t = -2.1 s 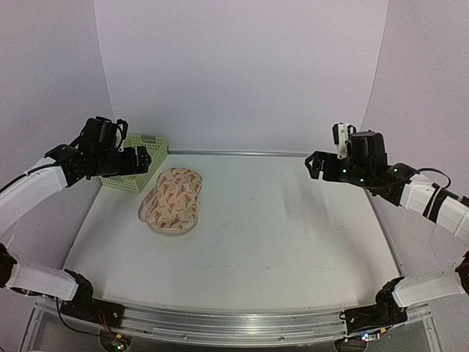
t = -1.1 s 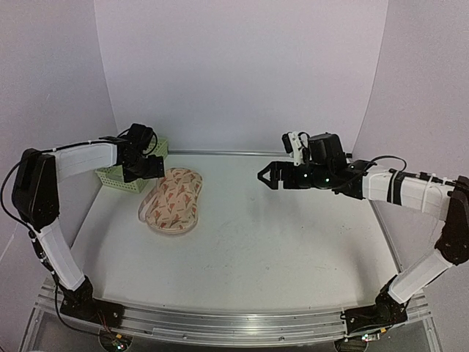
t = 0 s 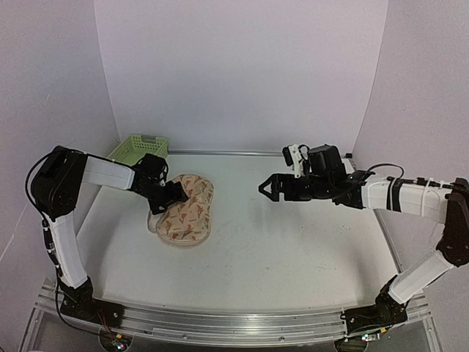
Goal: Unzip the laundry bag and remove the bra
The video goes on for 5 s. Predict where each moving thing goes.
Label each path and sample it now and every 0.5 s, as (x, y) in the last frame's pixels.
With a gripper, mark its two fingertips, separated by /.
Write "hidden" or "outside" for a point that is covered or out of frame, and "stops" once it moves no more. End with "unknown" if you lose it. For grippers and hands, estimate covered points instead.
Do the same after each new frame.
pink floral laundry bag: (184, 209) (215, 212) (246, 215) (255, 216) stops
green plastic basket: (134, 163) (134, 163) (134, 163) (134, 163) (134, 163) (134, 163) (134, 163) (134, 163) (133, 163) (135, 168) (146, 177)
robot's left gripper: (168, 210)/(188, 200) (200, 219)/(218, 204) (230, 216)/(246, 200) (231, 210)/(249, 194) (192, 171)/(214, 158) (143, 139)/(170, 136) (132, 158)/(154, 157) (135, 163)/(150, 162) (141, 169)/(150, 169) (145, 170)/(146, 170) (162, 177)/(163, 178)
robot's right gripper: (260, 189)/(282, 190) (270, 194)/(293, 196) (288, 196)/(312, 197) (291, 196)/(314, 197) (288, 190)/(313, 191) (286, 193)/(310, 193) (284, 191)/(308, 191) (284, 191)/(308, 191) stops

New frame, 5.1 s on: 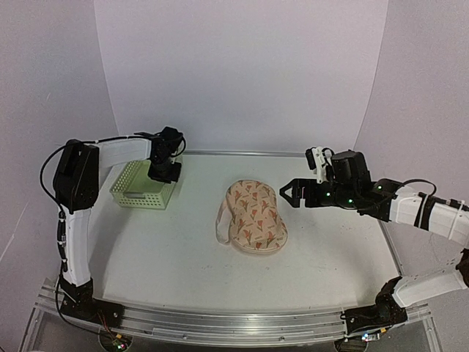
pink floral laundry bag: (255, 216) (255, 216) (255, 216) (255, 216) (255, 216) (255, 216) (256, 218) (260, 231) (263, 242) (260, 253) (260, 254)
green plastic basket: (148, 178) (168, 185) (177, 188) stops
robot's left gripper: (167, 181)/(168, 181) (190, 190)/(191, 191) (193, 197)/(197, 199) (187, 182)/(203, 188) (177, 168)/(199, 173) (165, 171)/(188, 175) (164, 170)/(188, 174) (161, 167)/(185, 172) (159, 164)/(184, 170) (159, 169)/(184, 174) (159, 168)/(184, 174)
robot's right gripper: (281, 191)/(304, 192) (287, 198)/(311, 197) (292, 213)/(317, 212) (279, 216)/(304, 216) (258, 196)/(282, 199) (256, 201)/(274, 203) (261, 207)/(264, 207) (260, 216)/(261, 215) (257, 224)/(257, 224) (251, 241)/(246, 232) (255, 210)/(255, 195)

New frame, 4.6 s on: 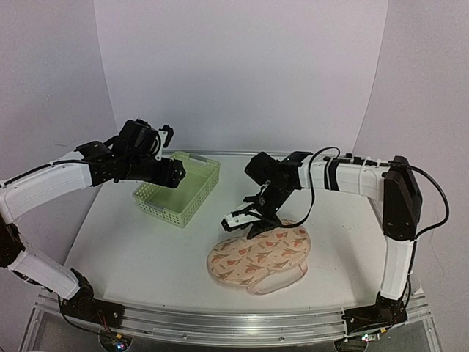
pink floral laundry bag: (260, 254) (260, 254) (260, 254) (260, 254) (258, 253) (251, 238) (246, 224) (256, 240) (259, 244) stops
robot's left gripper: (159, 169)/(184, 174) (159, 169)/(184, 174) (162, 174)/(186, 180) (166, 180)/(190, 185) (174, 195)/(197, 199) (180, 199)/(202, 204) (198, 229)/(220, 237) (208, 237)/(230, 243) (216, 233)/(238, 238) (216, 230)/(238, 235) (233, 208)/(255, 213)
robot's right gripper: (249, 238)/(244, 228) (258, 207)/(260, 188) (296, 193)/(321, 188) (307, 231)/(328, 242) (293, 236)/(307, 249) (281, 220)/(282, 221) (265, 190)/(265, 190) (266, 210)/(266, 210) (246, 203)/(251, 198) (262, 189)/(273, 180) (275, 242)/(290, 237)

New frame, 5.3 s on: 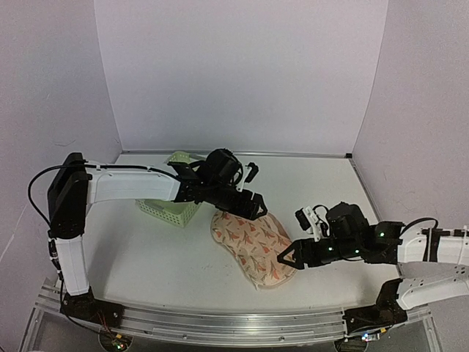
pink floral laundry bag: (256, 244) (256, 243) (245, 226) (244, 226) (244, 226) (244, 226) (244, 224) (245, 224) (245, 224) (246, 224) (249, 226)
robot's left gripper: (245, 208)/(266, 213) (241, 224)/(261, 229) (233, 210)/(252, 212) (231, 193)/(252, 193) (232, 189)/(252, 189) (226, 209)/(246, 210) (226, 215)/(246, 216) (228, 216)/(247, 216) stops
robot's right gripper: (278, 259)/(293, 258) (277, 268)/(294, 272) (269, 247)/(287, 254) (260, 241)/(277, 243) (248, 272)/(265, 267) (236, 265)/(251, 262) (240, 269)/(254, 267) (240, 268)/(252, 266) (245, 264)/(247, 264) (249, 264)/(249, 264) (260, 271)/(260, 271)

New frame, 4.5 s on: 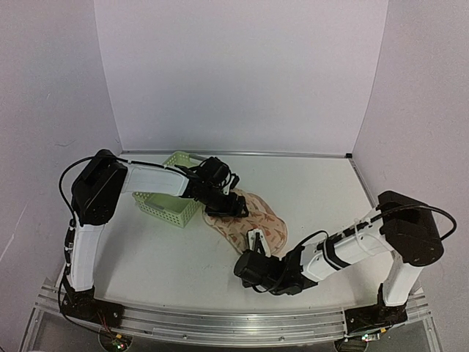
robot's left gripper: (228, 216)/(247, 216) (230, 217)/(249, 217) (232, 218)/(251, 220) (234, 218)/(253, 221) (216, 190)/(237, 184) (204, 231)/(222, 217) (215, 236)/(228, 222) (197, 238)/(210, 223) (202, 243)/(214, 230) (214, 243)/(222, 235) (219, 239)/(220, 239)
robot's right gripper: (250, 265)/(250, 265) (260, 271)/(261, 271) (271, 271)/(271, 271) (266, 278)/(266, 278) (258, 276)/(258, 276) (234, 262)/(234, 262) (232, 264)/(232, 264) (226, 261)/(226, 261) stops

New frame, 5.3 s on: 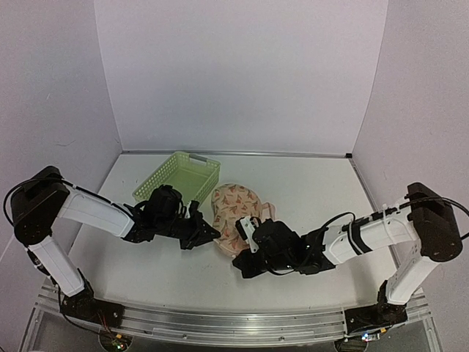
pink floral laundry bag: (239, 221) (238, 224) (236, 226) (238, 229) (255, 232) (260, 234) (257, 230) (254, 228) (254, 228) (255, 229) (258, 232)
robot's left gripper: (218, 235)/(219, 234) (219, 238)/(220, 237) (210, 235)/(211, 235) (208, 231)/(208, 230) (219, 229)/(220, 228) (208, 209)/(221, 202) (189, 229)/(204, 219) (198, 244)/(211, 230) (208, 248)/(220, 234) (216, 242)/(216, 242) (214, 240)/(215, 239)
robot's right gripper: (234, 263)/(234, 263) (255, 267)/(255, 267) (262, 264)/(262, 264) (263, 266)/(263, 266) (261, 273)/(261, 273) (252, 271)/(252, 271) (229, 259)/(229, 259) (226, 259)/(226, 259) (225, 259)/(225, 259) (226, 260)/(226, 260) (239, 261)/(239, 261)

